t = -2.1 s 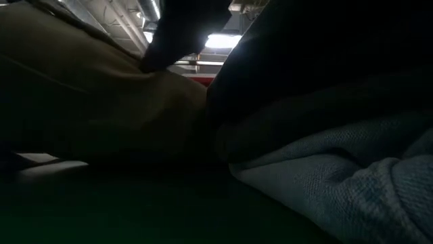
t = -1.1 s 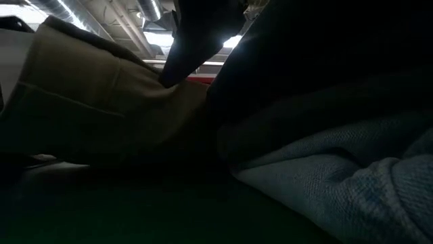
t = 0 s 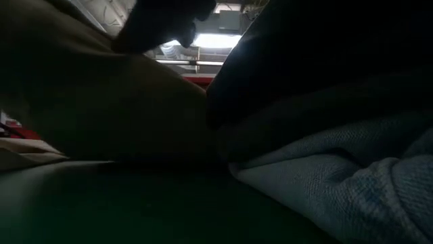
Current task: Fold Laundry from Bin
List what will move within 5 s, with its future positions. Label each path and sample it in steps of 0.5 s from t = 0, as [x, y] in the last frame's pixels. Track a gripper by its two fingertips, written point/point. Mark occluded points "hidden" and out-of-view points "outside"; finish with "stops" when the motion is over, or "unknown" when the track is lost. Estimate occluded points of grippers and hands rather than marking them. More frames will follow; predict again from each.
khaki trousers: [115, 95] [118, 88] [135, 88] [168, 88] [206, 94] [230, 106] [237, 113] [238, 122] [240, 136] stops
left gripper: outside outside outside [179, 30]/[184, 27] [202, 51]/[206, 47] [225, 70]/[229, 66] [229, 73]/[235, 69] [229, 71]/[236, 67] [230, 66]/[237, 62] [223, 75]/[227, 72] [221, 77]/[225, 75]
right gripper: [112, 47]/[118, 53] [70, 5]/[74, 13] [136, 11]/[140, 18] [195, 33]/[199, 39] outside outside outside outside outside outside outside

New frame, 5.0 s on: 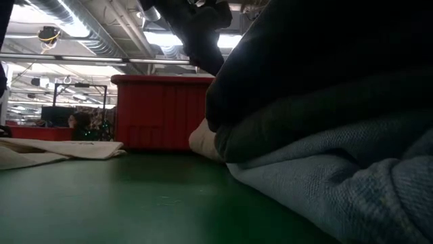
khaki trousers: [240, 137] hidden hidden hidden hidden hidden hidden hidden [236, 145] [224, 144] [222, 145]
left gripper: [221, 77]/[225, 75] [219, 79]/[223, 77] [218, 81]/[222, 79] [218, 81]/[222, 79] [220, 83]/[224, 81] [229, 93]/[234, 91] [237, 115]/[242, 112] [224, 133]/[229, 131] [210, 134]/[214, 133] [206, 122]/[210, 120] [199, 137]/[206, 136]

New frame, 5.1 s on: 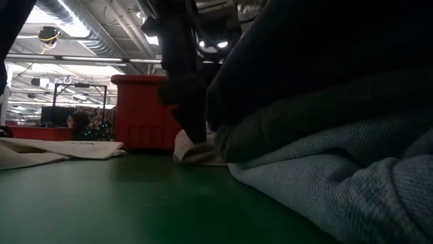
left gripper: [197, 144]/[204, 142] [192, 153]/[200, 152] [200, 106]/[204, 105] [216, 129]/[220, 127] [222, 143]/[227, 141] [208, 133]/[213, 131] [177, 113]/[184, 112] [164, 110]/[169, 108] [157, 121]/[162, 117] [159, 124]/[165, 118] [163, 121]/[171, 114]

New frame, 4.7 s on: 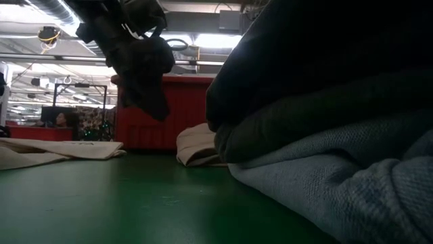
khaki trousers: [223, 145] [211, 145] [205, 145] [201, 145] [201, 145] [201, 145] [201, 145] [203, 145] [204, 141] [204, 135] [204, 110]
left gripper: [161, 121]/[168, 115] [164, 120]/[173, 113] [166, 119]/[174, 112] [167, 118]/[176, 111] [165, 119]/[175, 113] [160, 124]/[169, 119] [156, 134]/[170, 129] [161, 145]/[178, 139] [173, 139]/[185, 133] [182, 127]/[188, 121] [188, 94]/[194, 88]

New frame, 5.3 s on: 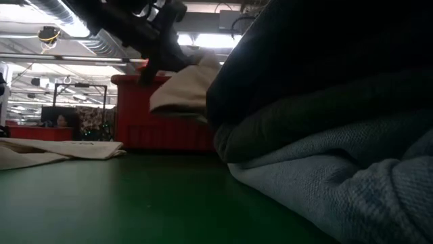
khaki trousers: [204, 92] [227, 46] [233, 20] hidden hidden hidden [296, 9] [294, 14] [294, 18] [294, 24] hidden
left gripper: [191, 70]/[198, 64] [202, 37]/[205, 29] [206, 10]/[208, 2] outside outside outside [253, 25]/[258, 2] [241, 47]/[258, 4] outside [260, 66]/[266, 36] [262, 72]/[271, 42]

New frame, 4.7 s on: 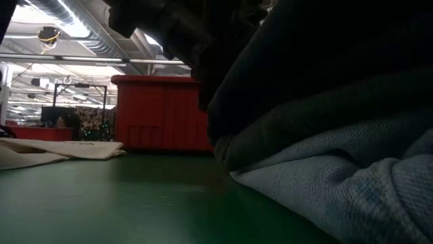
stack of folded jeans and dark trousers: [333, 123] [332, 121] [332, 121] [332, 121] [298, 121] [264, 121] [221, 122] [216, 122] stops
left gripper: [260, 95]/[271, 61] [263, 57]/[271, 29] [271, 37]/[274, 14] [274, 44]/[277, 20] outside outside outside outside outside outside outside

